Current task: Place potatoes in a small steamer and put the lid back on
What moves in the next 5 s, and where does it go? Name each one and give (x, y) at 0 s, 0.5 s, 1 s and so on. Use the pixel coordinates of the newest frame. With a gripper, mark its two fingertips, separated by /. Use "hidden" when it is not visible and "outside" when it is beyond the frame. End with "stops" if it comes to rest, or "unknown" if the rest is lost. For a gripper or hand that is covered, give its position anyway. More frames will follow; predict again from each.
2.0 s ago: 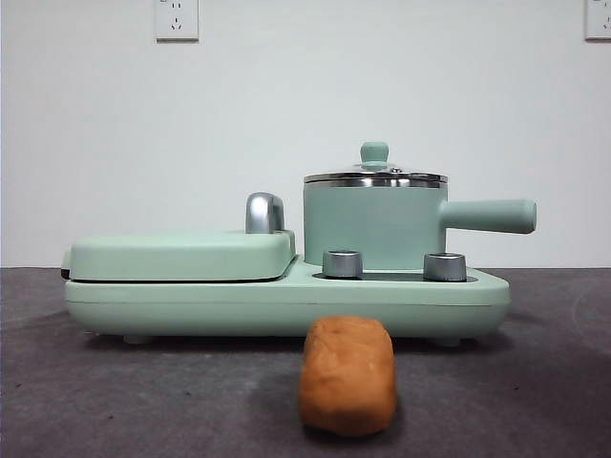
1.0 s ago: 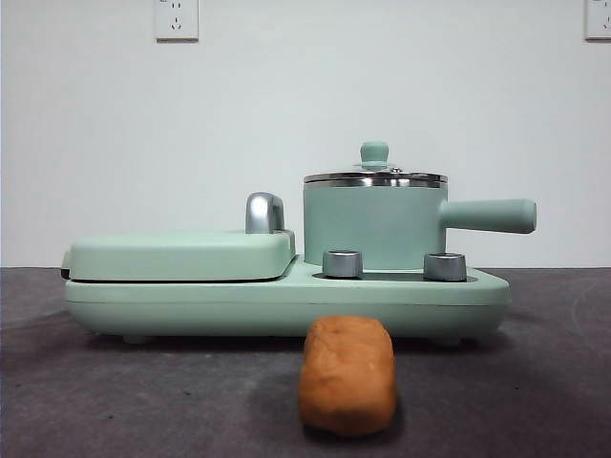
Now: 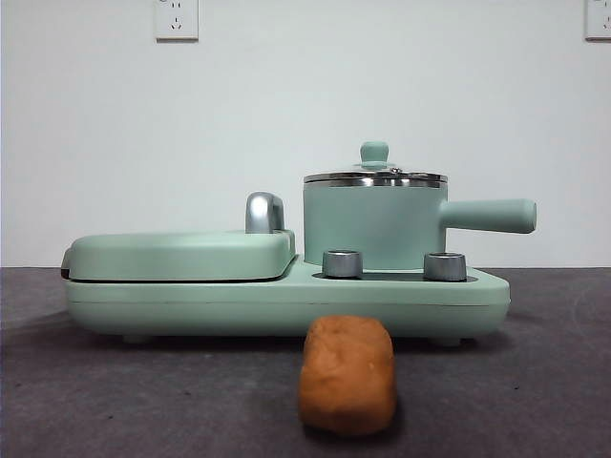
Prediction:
glass lid with green knob: (375, 169) (375, 169) (375, 169) (375, 169) (375, 169) (375, 169) (375, 169) (361, 143) (299, 41) (215, 23) (174, 34)
left gripper: outside (151, 55)/(169, 0) (239, 72)/(276, 2) (313, 95)/(369, 59) (358, 153)/(416, 134) (352, 163)/(403, 153) (362, 161)/(393, 156) (349, 128)/(376, 121) (284, 22)/(312, 12) (207, 0)/(232, 0) (167, 12)/(193, 7)
right gripper: outside outside outside outside outside outside outside outside (506, 0)/(571, 33) (354, 121)/(474, 180) (265, 285)/(400, 316)

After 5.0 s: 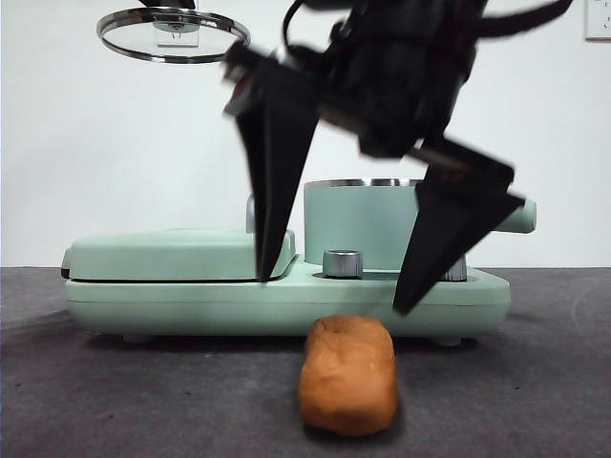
glass lid with green knob: (174, 34) (170, 35) (168, 37) (166, 38) (163, 40) (163, 40) (179, 38) (278, 58) (375, 140) (379, 163) (368, 162)
orange-brown potato: (347, 376) (348, 376) (352, 315) (355, 169) (365, 106) hidden hidden hidden hidden hidden hidden
left gripper: (167, 11)/(193, 7) (164, 13)/(190, 9) (163, 15)/(189, 10) (161, 16)/(187, 11) (159, 17)/(185, 12) (160, 17)/(185, 12) (174, 14)/(200, 9) (265, 37)/(295, 32) (364, 125)/(390, 119) (366, 149)/(392, 142) (355, 150)/(381, 142)
right gripper: (264, 281)/(400, 313) (292, 381)/(400, 380) (306, 326)/(393, 306) (320, 174)/(392, 166) (339, 133)/(396, 136) (344, 191)/(405, 199) (364, 46)/(431, 78) outside outside outside outside

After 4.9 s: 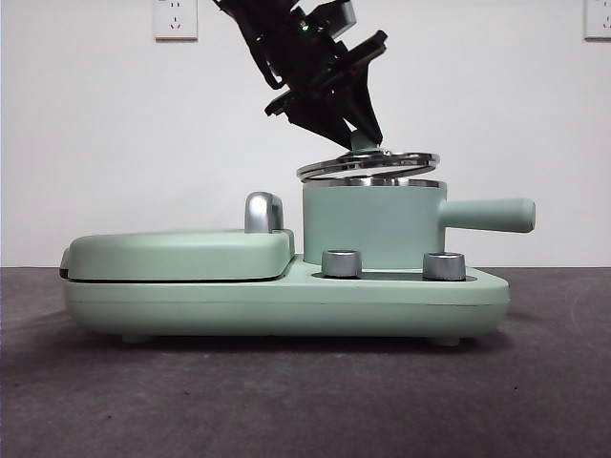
left gripper: (354, 150)/(380, 142) (359, 150)/(385, 143) (365, 159)/(391, 154) (363, 158)/(390, 155) (361, 156)/(388, 152) (364, 160)/(390, 156) (356, 165)/(395, 162) (344, 169)/(397, 164) (295, 48)/(357, 19) outside (43, 12)/(62, 0)

